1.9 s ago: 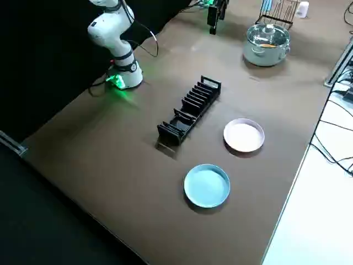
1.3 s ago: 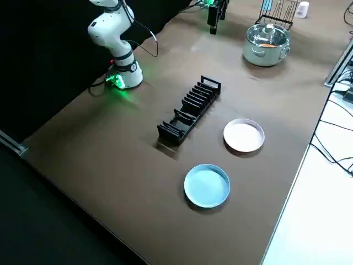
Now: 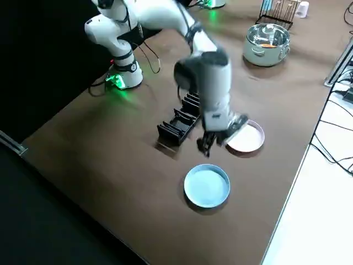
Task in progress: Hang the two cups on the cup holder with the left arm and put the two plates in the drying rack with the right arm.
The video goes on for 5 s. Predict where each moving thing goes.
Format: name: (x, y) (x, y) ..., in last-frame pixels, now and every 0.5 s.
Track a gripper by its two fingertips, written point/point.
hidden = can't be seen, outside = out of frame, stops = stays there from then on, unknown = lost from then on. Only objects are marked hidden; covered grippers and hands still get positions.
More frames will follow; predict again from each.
light blue plate: (207, 185) (207, 185) (207, 185) (207, 182) (211, 166) (214, 149) (210, 135) (195, 126) (180, 116) (174, 114) (175, 118)
robot's left gripper: (274, 3)/outside (269, 5)/(272, 1) (269, 5)/outside (268, 5)/(272, 0) (267, 5)/(271, 1) (271, 4)/(274, 0) outside outside outside outside outside
robot's right gripper: (208, 154)/(219, 143) (185, 192)/(197, 183) (181, 194)/(190, 187) (180, 195)/(188, 190) (183, 194)/(186, 192) (201, 176)/(202, 175) (200, 140)/(200, 140) (205, 105)/(205, 104) (187, 114)/(187, 114) (178, 117)/(178, 117) (180, 121)/(180, 120)

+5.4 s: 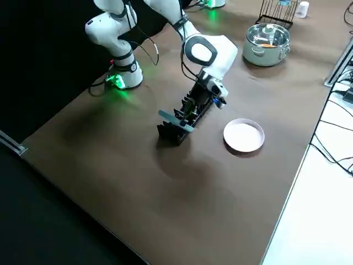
pale pink plate: (244, 135) (244, 135) (244, 135) (244, 135) (244, 135) (244, 135) (244, 136) (242, 134) (230, 119) (217, 105) (198, 104)
white cup: (302, 9) (302, 9) (302, 9) (302, 9) (302, 9) (302, 9) (303, 9) (302, 8) (300, 5) (297, 2) (295, 0)
robot's left gripper: (289, 2)/outside (291, 2)/outside outside outside outside (301, 10)/(306, 5) (300, 14)/(305, 9) (301, 14)/(304, 10) outside outside outside
robot's right gripper: (183, 125)/(183, 124) (186, 124)/(186, 123) (188, 125)/(187, 122) (206, 121)/(206, 117) (225, 123)/(229, 118) (229, 143)/(238, 138) (227, 150)/(235, 146) (233, 148)/(234, 148) (235, 134)/(236, 134) (219, 107)/(219, 107) (193, 115)/(193, 114)

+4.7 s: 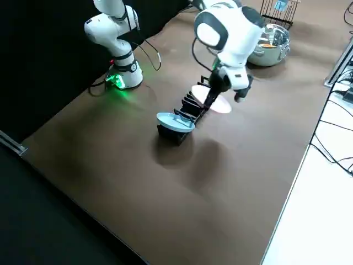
pale pink plate: (211, 99) (186, 108) (184, 105) (185, 104) (187, 104) (189, 105) (187, 108) (185, 110) stops
white cup: (296, 0) (295, 0) (294, 1) (294, 2) (293, 5) stops
robot's left gripper: outside outside (299, 1)/outside (296, 7)/(291, 3) (299, 7)/(292, 3) outside outside outside outside stops
robot's right gripper: (207, 109)/(207, 108) (187, 115)/(187, 115) (191, 107)/(191, 106) (194, 102)/(194, 102) (194, 103)/(194, 103) (195, 105)/(194, 105) (197, 106)/(196, 104) (211, 98)/(212, 95) (227, 80)/(230, 74) (227, 59)/(235, 47) (221, 35)/(231, 23)

